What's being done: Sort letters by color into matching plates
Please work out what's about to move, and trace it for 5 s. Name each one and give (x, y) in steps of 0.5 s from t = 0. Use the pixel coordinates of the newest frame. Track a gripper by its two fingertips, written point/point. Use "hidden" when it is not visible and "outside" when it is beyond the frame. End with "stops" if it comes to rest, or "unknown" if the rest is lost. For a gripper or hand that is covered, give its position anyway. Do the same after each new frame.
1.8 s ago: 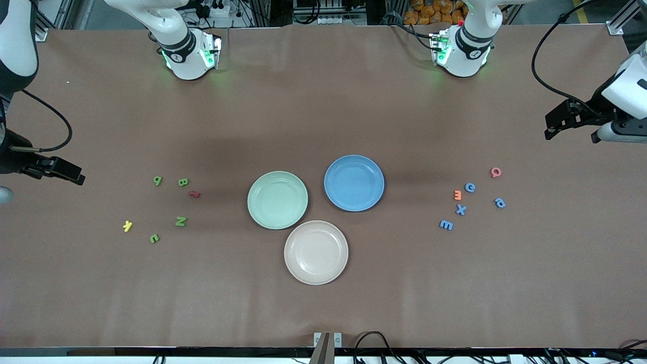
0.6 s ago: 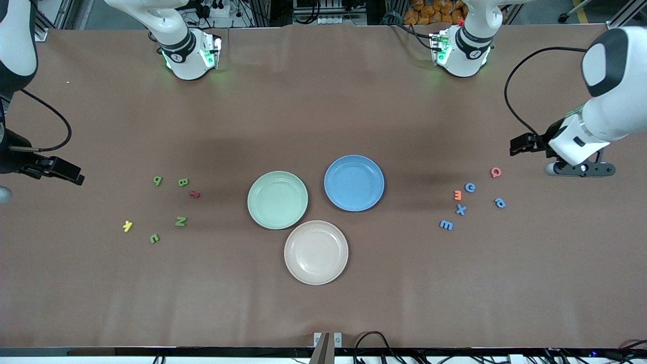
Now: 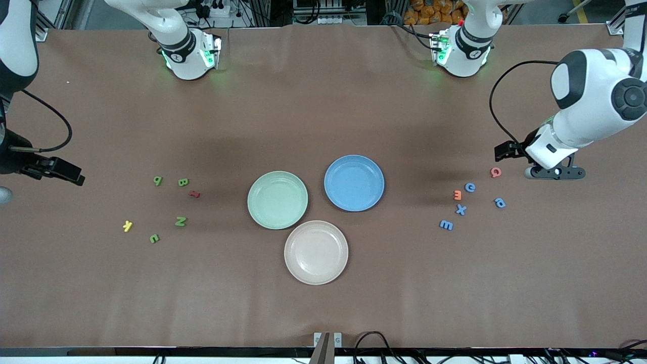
robot's left gripper: (497, 159)/(527, 160) (486, 165)/(515, 166) (473, 173)/(500, 175) (466, 182)/(492, 184) (463, 187)/(488, 190) (462, 187)/(488, 190) (466, 187)/(492, 190) (465, 187)/(491, 191) (463, 187)/(487, 191) (472, 190)/(481, 192) (472, 192)/(482, 193)
robot's right gripper: (44, 177)/(82, 182) (64, 191)/(98, 197) (98, 196)/(127, 205) (108, 195)/(134, 205) (116, 186)/(138, 197) (126, 184)/(146, 195) (135, 178)/(155, 190) (139, 175)/(158, 186) (144, 175)/(161, 185) (150, 176)/(163, 183) (153, 179)/(160, 182)

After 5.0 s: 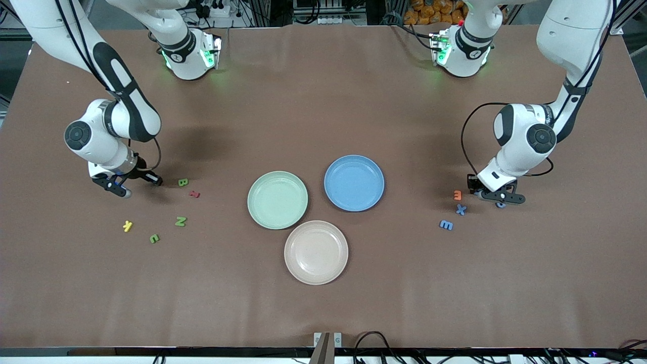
green letter P: (158, 181) (158, 181) (155, 185) (185, 188) (217, 191) (250, 195) (266, 197) stops
blue letter G: (473, 188) (468, 195) (433, 192) (409, 188) (386, 184) (363, 180) stops
robot's left gripper: (472, 192)/(481, 193) (468, 203)/(478, 204) (433, 197)/(443, 197) (385, 182)/(395, 181) (363, 174)/(372, 174) (357, 183)/(380, 181) (372, 198)/(399, 195) (409, 215)/(436, 212) (437, 223)/(465, 222) (435, 223)/(462, 219) (439, 230)/(457, 212)
robot's right gripper: (153, 179)/(160, 182) (154, 179)/(160, 182) (152, 184)/(158, 187) (170, 193)/(177, 195) (202, 196)/(210, 198) (238, 199)/(246, 200) (260, 197)/(270, 199) (240, 200)/(266, 204) (195, 210)/(223, 213) (163, 213)/(191, 216) (157, 222)/(183, 225)

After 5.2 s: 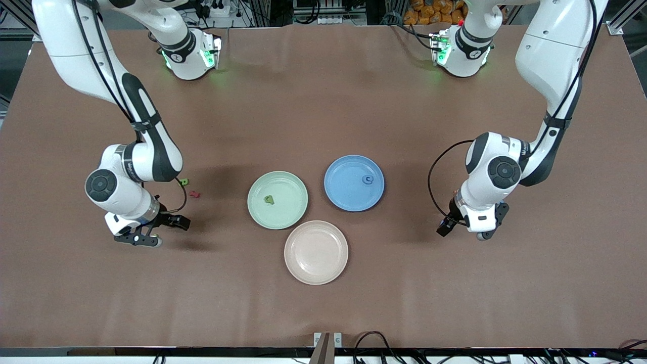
green letter N: hidden hidden (181, 221) (181, 221) (181, 221) (181, 221) (181, 220) (193, 215) (222, 208) (252, 201) (261, 203)
blue letter E: hidden (446, 224) hidden (446, 224) (445, 226) (442, 224) (425, 213) (399, 203) (377, 193) (356, 184) (351, 182)
robot's left gripper: (441, 231)/(455, 211) (445, 233)/(455, 211) (439, 236)/(449, 214) (443, 236)/(450, 219) (447, 233)/(449, 225) (446, 232)/(449, 225) (427, 218)/(431, 211) (394, 203)/(398, 197) (368, 188)/(373, 182) (353, 184)/(358, 176) (356, 197)/(370, 176)
robot's right gripper: (160, 224)/(185, 228) (165, 224)/(190, 227) (166, 222)/(190, 225) (167, 222)/(188, 225) (171, 221)/(186, 224) (174, 222)/(184, 223) (175, 221)/(184, 222) (177, 218)/(186, 219) (208, 214)/(218, 215) (242, 203)/(252, 204) (259, 196)/(275, 198)

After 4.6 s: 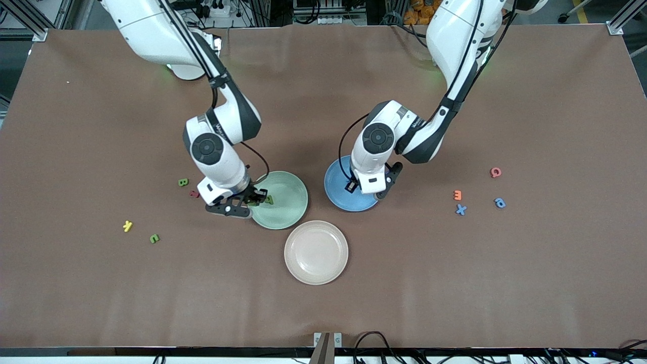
robot's left gripper: (352, 187)/(360, 175) (360, 199)/(375, 179) (385, 211)/(405, 193) (425, 218)/(449, 205) (449, 224)/(474, 212) (455, 225)/(478, 211) (458, 218)/(485, 212) (462, 211)/(490, 209) (493, 209)/(520, 204) (496, 202)/(521, 196) (496, 200)/(521, 194)
robot's right gripper: (248, 201)/(258, 202) (257, 195)/(276, 198) (224, 202)/(252, 204) (181, 213)/(208, 215) (148, 226)/(176, 219) (128, 239)/(155, 223) (137, 243)/(162, 226) stops

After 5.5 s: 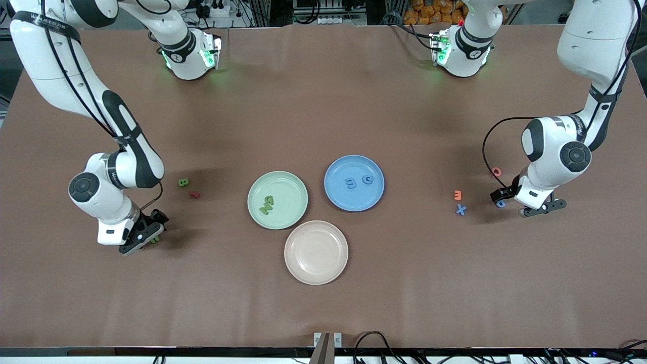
blue lowercase letter g: (499, 203) (499, 203) (499, 203) (499, 203) (499, 203) (499, 203) (504, 207) (501, 208) (457, 207) (416, 196) (374, 185)
robot's left gripper: (495, 200)/(520, 194) (495, 201)/(519, 195) (494, 204)/(519, 198) (491, 206)/(515, 200) (497, 208)/(509, 204) (500, 207)/(508, 205) (507, 212)/(515, 210) (502, 213)/(511, 211) (458, 210)/(466, 207) (410, 197)/(418, 193) (372, 185)/(379, 180)
robot's right gripper: (141, 246)/(164, 230) (146, 246)/(163, 233) (145, 247)/(161, 236) (145, 248)/(160, 237) (145, 248)/(159, 238) (146, 247)/(157, 239) (146, 247)/(156, 240) (144, 248)/(154, 242) stops

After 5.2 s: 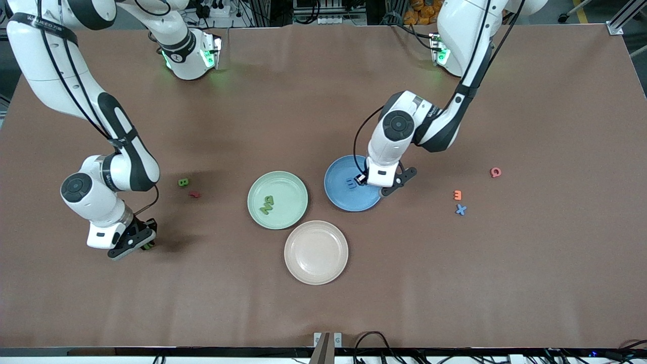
green letter u: (148, 245) (148, 245) (147, 244) (149, 241) (165, 236) (195, 230) (222, 220) (249, 211) (267, 204) stops
blue letter X: (461, 209) (461, 209) (461, 209) hidden hidden (461, 209) (461, 209) (461, 209) (460, 210) (451, 211) (433, 210)
robot's left gripper: (364, 182)/(371, 178) (358, 189)/(375, 177) (388, 208)/(410, 194) (424, 214)/(449, 203) (447, 211)/(472, 203) (454, 204)/(481, 205) (452, 205)/(478, 212) (454, 205)/(473, 211) (460, 208)/(468, 210) (456, 212)/(465, 213) (424, 206)/(432, 206)
robot's right gripper: (144, 248)/(151, 243) (144, 248)/(151, 243) (143, 247)/(151, 243) (142, 244)/(150, 241) (160, 241)/(168, 239) (189, 232)/(197, 232) (226, 219)/(233, 220) (257, 206)/(264, 207) (259, 199)/(275, 204) (239, 204)/(265, 208) (203, 214)/(230, 215)

